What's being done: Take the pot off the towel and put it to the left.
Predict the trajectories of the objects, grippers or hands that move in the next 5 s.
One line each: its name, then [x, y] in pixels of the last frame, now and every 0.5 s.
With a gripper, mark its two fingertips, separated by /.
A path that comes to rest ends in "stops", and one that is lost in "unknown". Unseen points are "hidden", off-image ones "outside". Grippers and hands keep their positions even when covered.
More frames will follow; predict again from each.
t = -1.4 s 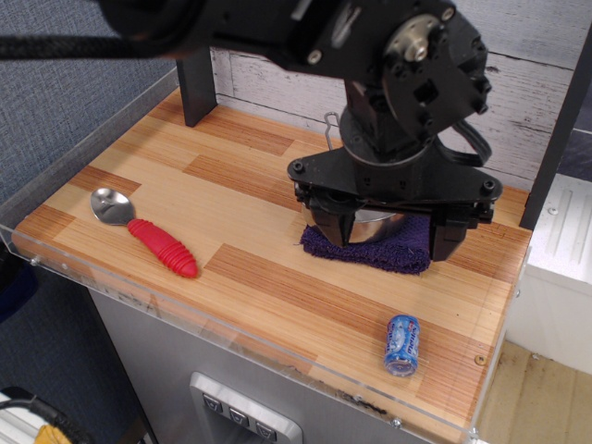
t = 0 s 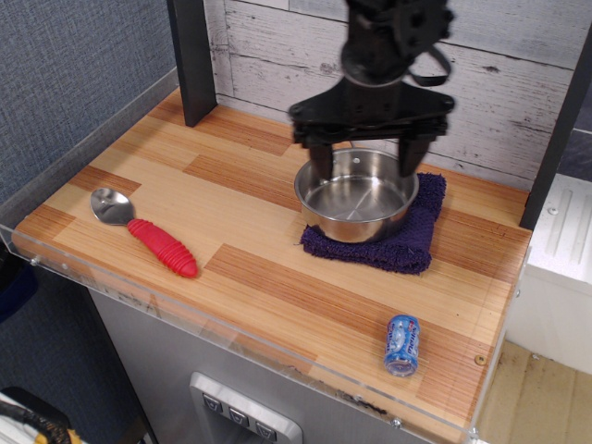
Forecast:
stainless steel pot: [356, 195] [356, 195] [356, 195] [361, 197] [375, 201] [351, 167] [282, 149] [230, 143] [223, 169] [222, 181] [211, 185]
black robot gripper: [325, 179]/[406, 176] [283, 201]/[358, 193] [268, 228]/[337, 217] [296, 224]/[329, 218] [310, 216]/[326, 212] [281, 183]/[298, 178] [218, 173]/[234, 167] [172, 169]/[189, 163] [168, 194]/[184, 188] [169, 208]/[184, 203] [147, 224]/[187, 210]

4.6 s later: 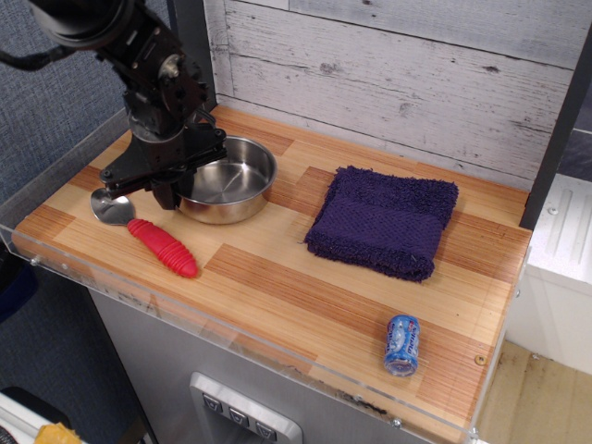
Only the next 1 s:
stainless steel pot: [221, 180] [209, 187] [206, 188]
red-handled spoon: [144, 233] [134, 242] [130, 244]
black robot gripper: [168, 209]/[184, 203] [142, 228]/[187, 211] [146, 215]/[209, 197]

